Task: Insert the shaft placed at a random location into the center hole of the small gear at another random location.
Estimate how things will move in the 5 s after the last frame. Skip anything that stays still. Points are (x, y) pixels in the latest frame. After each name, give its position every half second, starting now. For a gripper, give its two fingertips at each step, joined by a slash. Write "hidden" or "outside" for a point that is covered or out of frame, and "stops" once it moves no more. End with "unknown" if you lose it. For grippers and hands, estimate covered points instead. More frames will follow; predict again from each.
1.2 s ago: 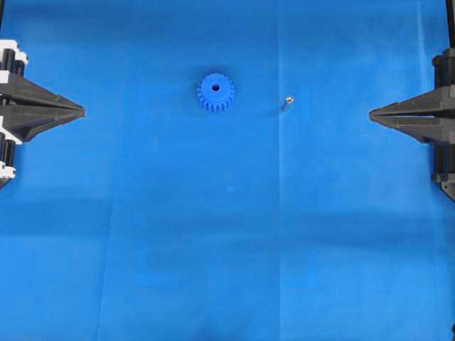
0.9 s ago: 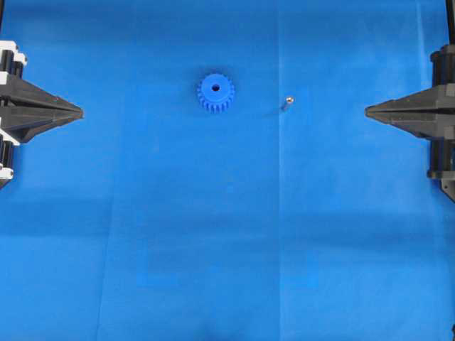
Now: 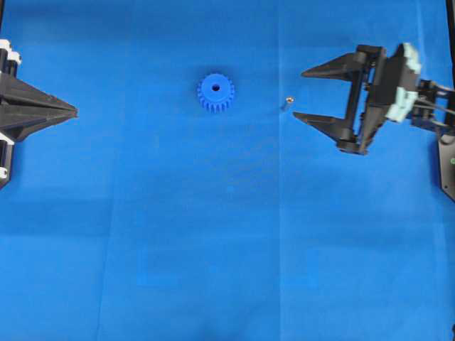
small metal shaft: (288, 103) (288, 103) (288, 103) (289, 99) (290, 92) (272, 87) (222, 78) (214, 79) (215, 83) stops
robot's right gripper: (287, 112)/(297, 73) (275, 113)/(288, 80) (275, 104)/(280, 91) (276, 100)/(278, 96) (278, 92)/(280, 88) (256, 85)/(258, 81) (204, 76)/(206, 72) (199, 76)/(200, 72) (201, 82)/(202, 78) (200, 84)/(202, 80) (201, 86)/(203, 81)

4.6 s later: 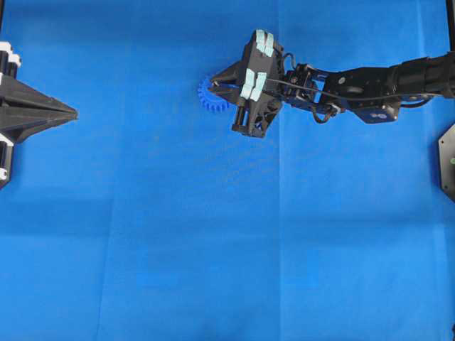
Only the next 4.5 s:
robot's right gripper: (201, 85)/(202, 81) (200, 89)/(204, 79) (195, 103)/(208, 68) (194, 90)/(207, 51) (208, 92)/(221, 54) (274, 105)/(286, 65) (301, 110)/(311, 68) stops

